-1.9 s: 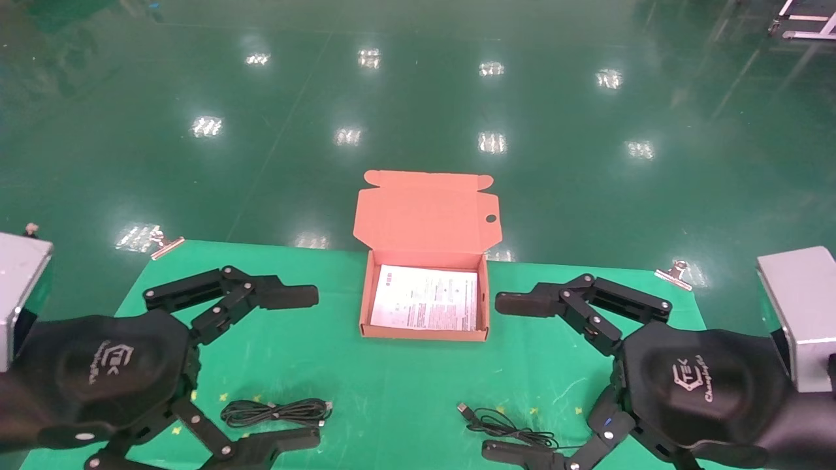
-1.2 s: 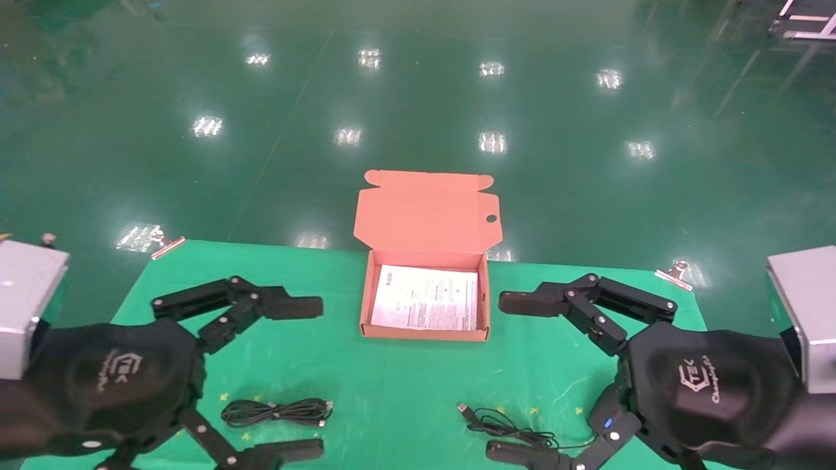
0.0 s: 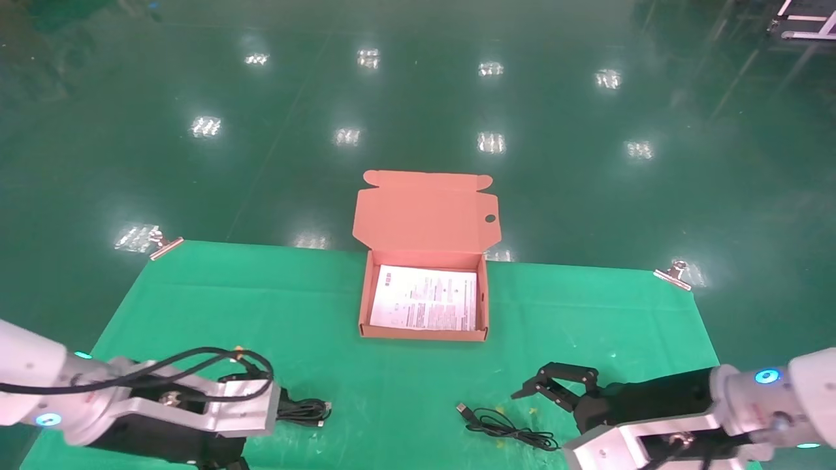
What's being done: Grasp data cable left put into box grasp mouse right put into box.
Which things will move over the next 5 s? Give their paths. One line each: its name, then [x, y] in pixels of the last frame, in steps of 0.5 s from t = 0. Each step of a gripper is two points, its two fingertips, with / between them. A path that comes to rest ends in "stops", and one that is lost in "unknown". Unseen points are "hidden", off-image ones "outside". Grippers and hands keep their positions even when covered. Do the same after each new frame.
black coiled data cable: [277, 413] [277, 413] [277, 413] [277, 413] [277, 413] [277, 413] [277, 413] [279, 413] [276, 373] [274, 272] [294, 178]
black wired mouse: hidden hidden [607, 410] [607, 410] [607, 410] [607, 410] [607, 410] [607, 410] [610, 397] [544, 269] [527, 189]
robot's left gripper: outside/[289, 421] [258, 458]/[271, 397] [259, 455]/[267, 398] [270, 451]/[272, 399] [268, 446]/[268, 395] [269, 443]/[269, 397] [271, 434]/[271, 407] [272, 426]/[272, 416] [269, 392]/[269, 386] [264, 286]/[264, 281] [281, 191]/[281, 185]
robot's right gripper: outside/[524, 406] [562, 454]/[535, 397] [555, 460]/[533, 404] outside/[527, 414] [544, 466]/[529, 412] [541, 460]/[529, 412] [536, 452]/[529, 422] [533, 442]/[531, 433] [541, 394]/[540, 390] [555, 248]/[556, 244] [492, 118]/[493, 114]

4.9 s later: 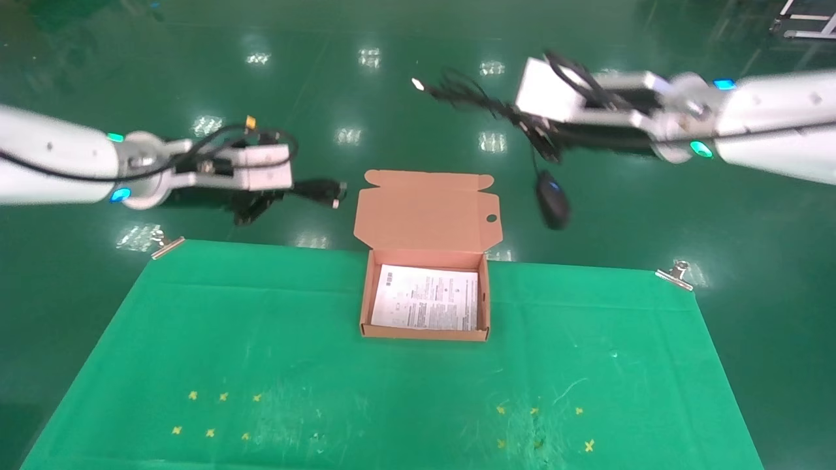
black coiled data cable: [290, 189] [310, 134] [286, 158] [264, 178] [248, 184] [248, 184] [248, 184] [263, 187] [324, 209] [386, 243] [422, 270]
black wired mouse: [551, 200] [432, 148] [432, 195] [427, 242] [402, 280] [398, 305] [400, 311] [411, 314] stops
robot's left gripper: [278, 206]/[277, 201] [294, 151]/[293, 145] [290, 157]/[289, 151] [247, 186]/[246, 180] [232, 193]/[230, 187] [231, 193]/[230, 188] [231, 193]/[230, 188] [237, 194]/[236, 189] [314, 214]/[314, 209] [376, 245]/[376, 240] [406, 271]/[406, 266]
robot's right gripper: [508, 136]/[508, 132] [438, 85]/[439, 81] [419, 112]/[419, 108] [405, 173]/[406, 169] [382, 227]/[383, 223] [375, 252]/[376, 249] [420, 273]/[421, 270] [433, 278]/[434, 273] [481, 254]/[487, 235] [543, 241]/[558, 202] [562, 245]/[582, 196]

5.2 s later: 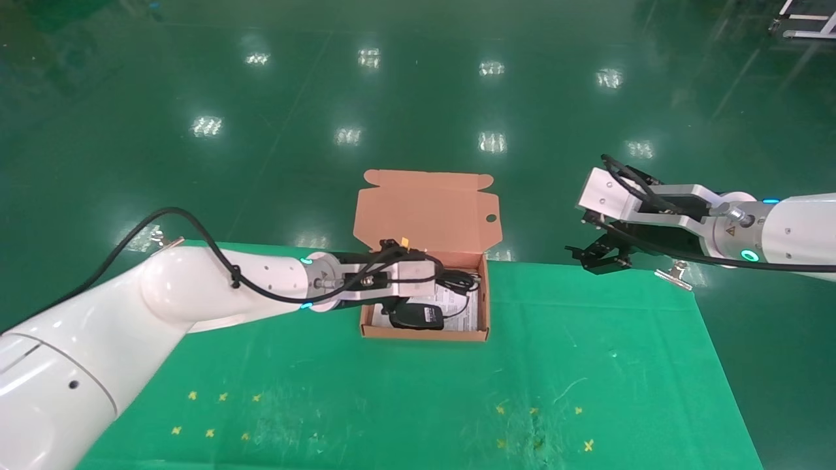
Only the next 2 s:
robot's left gripper: [414, 277]/[414, 272] [418, 277]/[418, 270] [405, 211]/[402, 187] [402, 226]/[388, 182] [395, 263]/[373, 208]
robot's right gripper: [566, 246]/[586, 196] [569, 244]/[589, 194] [591, 196]/[612, 139] [570, 244]/[589, 189] [520, 315]/[539, 259]

